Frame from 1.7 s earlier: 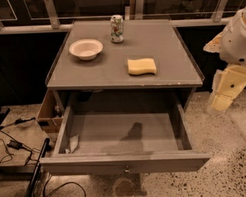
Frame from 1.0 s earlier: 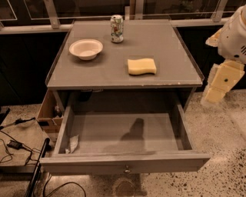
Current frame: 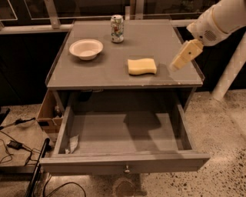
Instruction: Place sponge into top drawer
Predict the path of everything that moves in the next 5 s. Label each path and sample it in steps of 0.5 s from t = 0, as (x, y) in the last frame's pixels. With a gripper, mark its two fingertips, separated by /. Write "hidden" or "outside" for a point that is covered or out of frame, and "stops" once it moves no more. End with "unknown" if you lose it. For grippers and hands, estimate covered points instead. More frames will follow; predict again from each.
yellow sponge: (142, 67) (142, 67) (142, 67) (142, 67) (142, 67) (142, 67) (142, 67) (141, 66) (140, 65) (138, 65) (137, 63)
robot gripper: (172, 69)/(171, 65) (164, 66)/(164, 61) (160, 67)/(160, 62) (156, 71)/(156, 65) (149, 74)/(151, 66) (144, 76)/(147, 65) (139, 79)/(144, 64) (136, 79)/(141, 63) (136, 76)/(140, 62) (136, 73)/(139, 61) (135, 71)/(138, 60)

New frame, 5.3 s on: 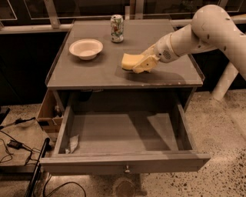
yellow sponge: (136, 63) (139, 68) (141, 77) (138, 88) (135, 99) (130, 110) (125, 119) (120, 125) (117, 130) stops
robot gripper: (134, 70)/(137, 59) (137, 76)/(140, 63) (139, 87)/(143, 70) (136, 99)/(140, 81) (133, 110)/(137, 91) (129, 120)/(133, 101) (124, 130)/(127, 110) (119, 135)/(123, 117) (116, 139)/(119, 122) stops

